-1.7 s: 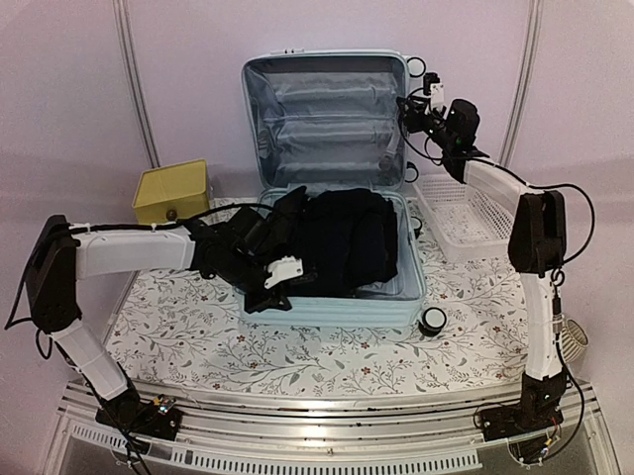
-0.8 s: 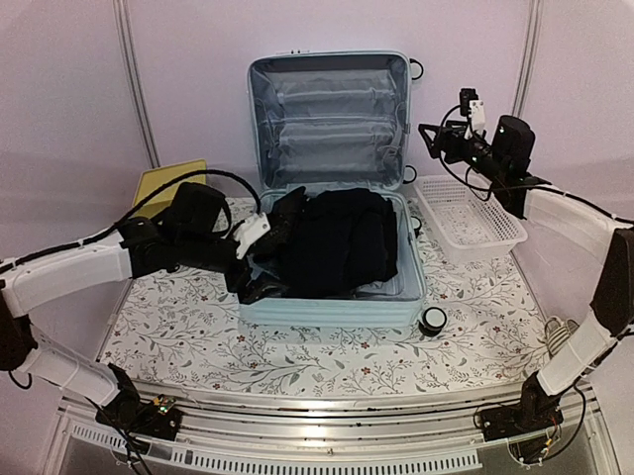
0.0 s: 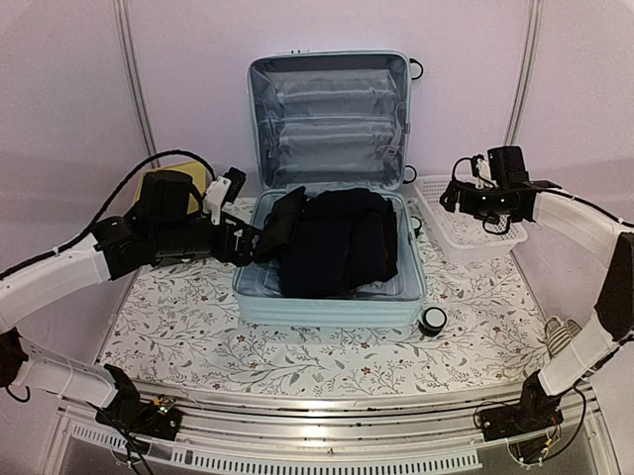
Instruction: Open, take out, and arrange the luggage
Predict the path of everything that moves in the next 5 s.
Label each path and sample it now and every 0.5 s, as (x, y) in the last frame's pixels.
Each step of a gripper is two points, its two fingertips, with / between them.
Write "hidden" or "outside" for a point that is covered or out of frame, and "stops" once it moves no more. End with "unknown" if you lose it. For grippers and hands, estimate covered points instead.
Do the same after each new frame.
white plastic basket: (469, 218) (469, 218) (469, 218) (469, 218) (484, 216) (493, 222) (491, 236) (488, 251) (486, 254) stops
robot's left gripper: (243, 225)/(273, 240) (239, 229)/(269, 241) (239, 233)/(269, 242) (237, 233)/(267, 241) (237, 234)/(267, 242) (236, 232)/(266, 240) (234, 234)/(265, 241) (219, 242)/(252, 244) (212, 255)/(245, 254) (215, 251)/(247, 250) (217, 249)/(248, 247)
robot's right gripper: (442, 200)/(474, 209) (438, 225)/(469, 228) (429, 234)/(458, 232) (438, 239)/(450, 238) (450, 221)/(454, 220) (464, 213)/(470, 212) (456, 263)/(463, 262) (437, 255)/(459, 255) (418, 251)/(451, 256) (426, 242)/(456, 251) (428, 260)/(455, 269)

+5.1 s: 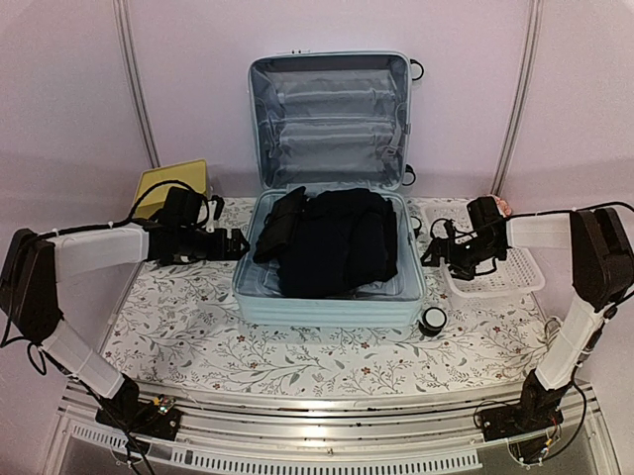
light blue suitcase: (332, 193) (332, 193) (332, 193) (332, 193) (332, 193) (327, 194) (312, 193) (303, 192) stops
white plastic basket: (480, 252) (477, 253) (473, 253) (473, 253) (473, 253) (466, 253) (449, 253) (439, 253) stops
dark navy garment: (335, 242) (335, 242) (335, 242) (335, 242) (335, 242) (328, 242) (311, 240) (300, 239) stops
robot's left gripper: (217, 249)/(248, 247) (218, 251)/(248, 249) (219, 250)/(249, 248) (220, 252)/(250, 250) (228, 259)/(251, 256) (237, 256)/(245, 254) (206, 256)/(220, 253) (197, 247)/(221, 243) (234, 234)/(259, 238) (263, 250)/(292, 259) (255, 243)/(292, 254)
robot's right gripper: (420, 263)/(444, 273) (415, 255)/(435, 270) (411, 237)/(430, 252) (398, 245)/(424, 254) (400, 251)/(422, 257) (396, 253)/(415, 256) (368, 252)/(386, 254) (362, 252)/(391, 253) (348, 234)/(377, 237) (334, 235)/(357, 241) (334, 232)/(356, 237)

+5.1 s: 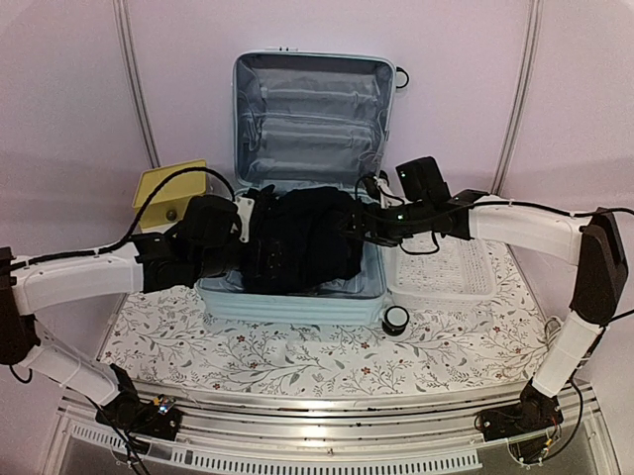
robot's left gripper: (250, 242)/(288, 251) (258, 237)/(294, 248) (262, 235)/(297, 247) (267, 234)/(300, 247) (285, 243)/(324, 251) (293, 249)/(335, 258) (271, 243)/(311, 252) (272, 245)/(307, 253) (275, 245)/(293, 250) (275, 242)/(285, 245) (282, 226)/(285, 227)
robot's right gripper: (335, 231)/(358, 236) (365, 206)/(391, 219) (387, 193)/(411, 207) (410, 198)/(433, 208) (379, 218)/(401, 224) (358, 236)/(381, 241) (349, 240)/(372, 245) (336, 245)/(356, 249) (328, 255)/(346, 258) (327, 254)/(345, 257) (327, 256)/(337, 259)

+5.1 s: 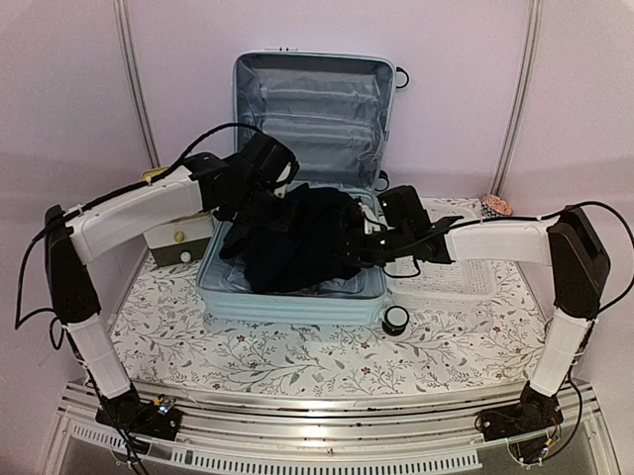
dark navy garment: (300, 237) (301, 237) (304, 240) (312, 243) (320, 245) (315, 247) (305, 250) (301, 252) (300, 252) (297, 251) (287, 251)
robot's left gripper: (286, 220)/(288, 220) (314, 217)/(317, 218) (327, 224)/(329, 225) (341, 241)/(342, 241) (322, 233)/(324, 233) (262, 222)/(264, 222) (218, 250)/(220, 250) (219, 245)/(221, 245) (221, 242)/(223, 242) (230, 236)/(231, 235) (233, 230)/(234, 229)
robot's right gripper: (330, 257)/(334, 258) (316, 251)/(318, 252) (321, 259)/(323, 260) (331, 277)/(333, 277) (361, 287)/(363, 287) (381, 288)/(385, 288) (389, 284)/(407, 281) (294, 274)/(322, 254) (293, 275)/(313, 257) (288, 242)/(289, 241) (229, 228)/(231, 227)

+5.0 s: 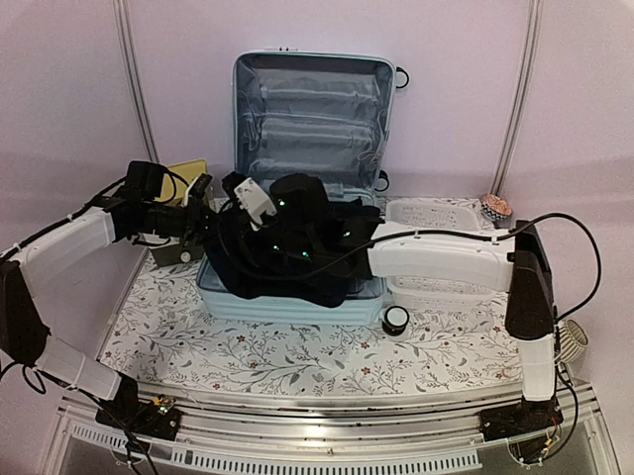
dark navy garment: (287, 251) (286, 251) (282, 250) (281, 250) (279, 249) (274, 248) (274, 244) (276, 239) (278, 232) (289, 222) (300, 216)
robot's left gripper: (233, 230)/(234, 229) (228, 233)/(231, 228) (218, 243)/(221, 232) (217, 246)/(219, 226) (217, 249)/(219, 228) (219, 249)/(220, 230) (220, 246)/(220, 244) (221, 230)/(221, 227) (242, 179)/(241, 175) (255, 160)/(254, 155) (278, 151)/(277, 146)
robot's right gripper: (229, 228)/(231, 227) (216, 241)/(218, 239) (214, 251)/(215, 249) (211, 258)/(212, 256) (209, 249)/(210, 247) (192, 254)/(193, 252) (185, 274)/(192, 263) (238, 304)/(258, 273) (282, 295)/(324, 272) (271, 275)/(317, 256) (274, 252)/(325, 237)

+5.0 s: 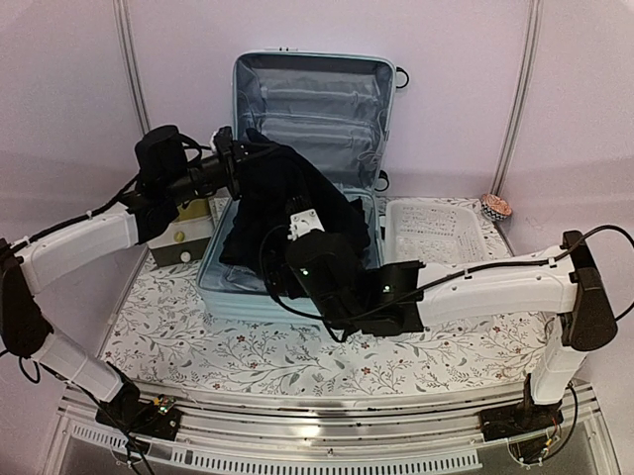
dark navy garment: (299, 216) (308, 217) (314, 208) (312, 177) (310, 146) (302, 146) (313, 176) (301, 244) (292, 268) (288, 272) (285, 274)
robot's left gripper: (277, 153)/(277, 147) (279, 135)/(280, 130) (282, 140)/(283, 135) (286, 121)/(287, 116) (277, 68)/(277, 63) (257, 61)/(257, 55) (257, 107)/(257, 103) (239, 258)/(240, 254) (227, 279)/(228, 275) (225, 288)/(226, 286) (223, 290)/(225, 288)
robot's right gripper: (273, 254)/(323, 238) (312, 282)/(357, 272) (354, 282)/(385, 279) (377, 256)/(381, 255) (402, 174)/(406, 173) (400, 153)/(403, 152) (397, 148)/(400, 147) (383, 284)/(386, 283) (382, 300)/(401, 296) (359, 307)/(379, 319) (349, 288)/(368, 308)

